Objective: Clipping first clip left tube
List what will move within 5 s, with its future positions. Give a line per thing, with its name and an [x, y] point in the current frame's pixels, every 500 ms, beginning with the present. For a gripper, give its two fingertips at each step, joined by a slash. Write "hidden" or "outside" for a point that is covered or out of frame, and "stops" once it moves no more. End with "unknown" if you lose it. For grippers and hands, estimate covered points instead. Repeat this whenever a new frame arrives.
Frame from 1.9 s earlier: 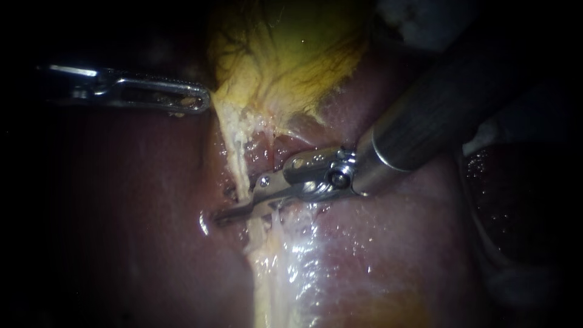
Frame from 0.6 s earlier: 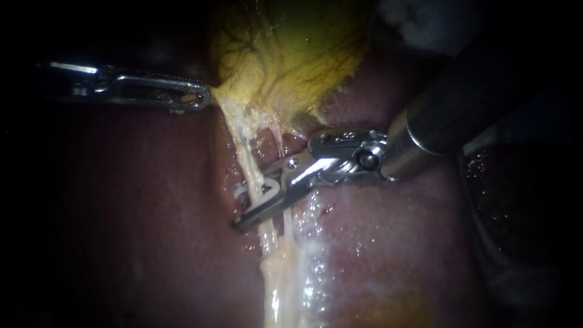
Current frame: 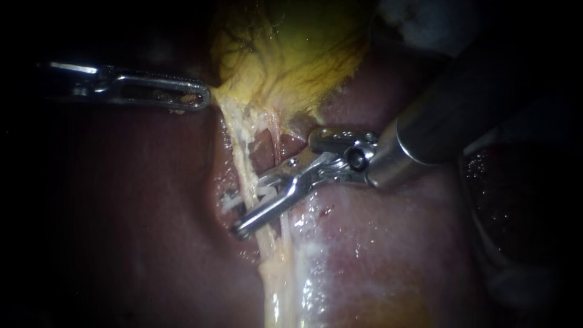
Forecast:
white surgical clip: [251, 203] [248, 200] [259, 199] [254, 199] [255, 212] [270, 240] [275, 251] [272, 240] [275, 219] [292, 210] [305, 203]
thick cream-colored tube (cystic duct): [250, 187] [248, 186] [255, 186] [253, 186] [251, 189] [255, 195] [257, 198] [256, 193] [255, 187] [257, 187] [261, 186]
thin pinkish tube (cystic artery): [281, 178] [280, 178] [283, 178] [283, 178] [282, 180] [287, 185] [289, 187] [287, 184] [284, 179] stops
right gripper: [223, 200]/[236, 234] [220, 197]/[230, 229] [230, 196]/[242, 228] [226, 196]/[235, 226] [227, 208]/[237, 240] [243, 237]/[257, 273] [247, 247]/[265, 286] [245, 236]/[260, 274] [249, 213]/[265, 251] [269, 205]/[282, 241] [277, 198]/[300, 234]

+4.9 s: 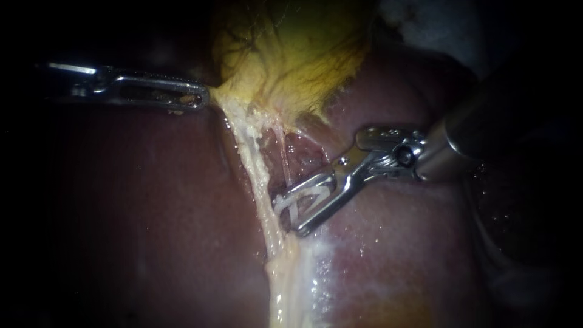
white surgical clip: [303, 203] [311, 200] [317, 193] [324, 190] [332, 192] [335, 195] [329, 201] [325, 199] [318, 199] [328, 200] [331, 188]
thick cream-colored tube (cystic duct): [261, 186] [263, 186] [270, 185] [275, 185] [278, 186] [279, 186] [274, 186] [272, 186] [265, 186] [272, 187] [252, 186]
thin pinkish tube (cystic artery): [288, 178] [291, 178] [295, 177] [299, 177] [302, 178] [302, 179] [297, 179] [294, 179] [289, 178] [295, 179] [281, 177]
right gripper: [275, 200]/[299, 233] [282, 193]/[306, 237] [286, 185]/[311, 229] [292, 181]/[317, 226] [300, 184]/[325, 229] [303, 186]/[329, 233] [297, 193]/[322, 239] [294, 188]/[315, 239] [290, 179]/[303, 239] [299, 179]/[310, 241] [302, 165]/[310, 229]

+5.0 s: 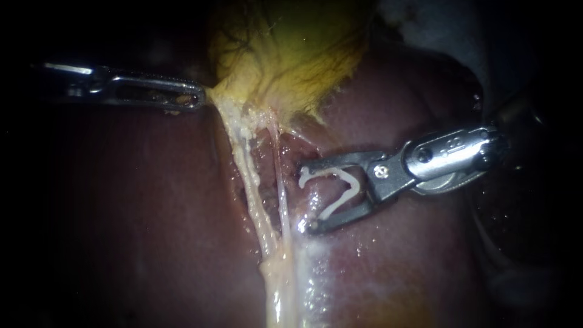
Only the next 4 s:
white surgical clip: [331, 188] [325, 188] [312, 193] [307, 194] [301, 205] [290, 203] [279, 200] [266, 206] [259, 223]
right gripper: [302, 165]/[310, 229] [297, 165]/[304, 229] [285, 178]/[295, 234] [279, 187]/[287, 229] [276, 199]/[285, 239] [264, 197]/[272, 233] [253, 196]/[259, 227] [239, 204]/[250, 234] [231, 221]/[246, 254]

